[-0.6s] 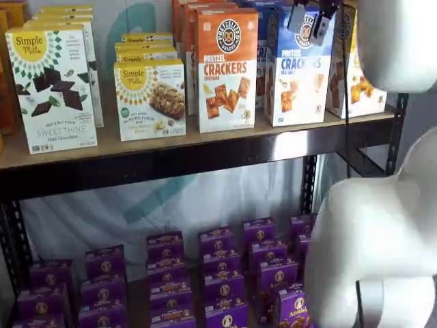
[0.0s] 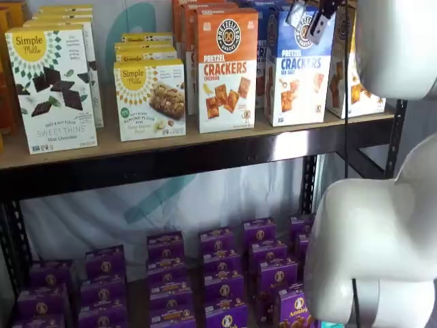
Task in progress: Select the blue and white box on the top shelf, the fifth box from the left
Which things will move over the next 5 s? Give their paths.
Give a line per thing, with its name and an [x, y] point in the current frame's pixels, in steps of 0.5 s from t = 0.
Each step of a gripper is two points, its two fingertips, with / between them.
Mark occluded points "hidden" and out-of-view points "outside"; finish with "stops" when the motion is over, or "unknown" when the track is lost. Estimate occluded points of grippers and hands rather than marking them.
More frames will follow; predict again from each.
robot gripper: [292, 25]/[314, 41] [295, 17]/[314, 31] [297, 9]/[314, 20] [299, 2]/[314, 12] [300, 2]/[313, 11] [299, 6]/[311, 16] [299, 12]/[310, 24] [299, 17]/[310, 30] [299, 21]/[310, 33] [299, 25]/[308, 37] [299, 29]/[307, 40]

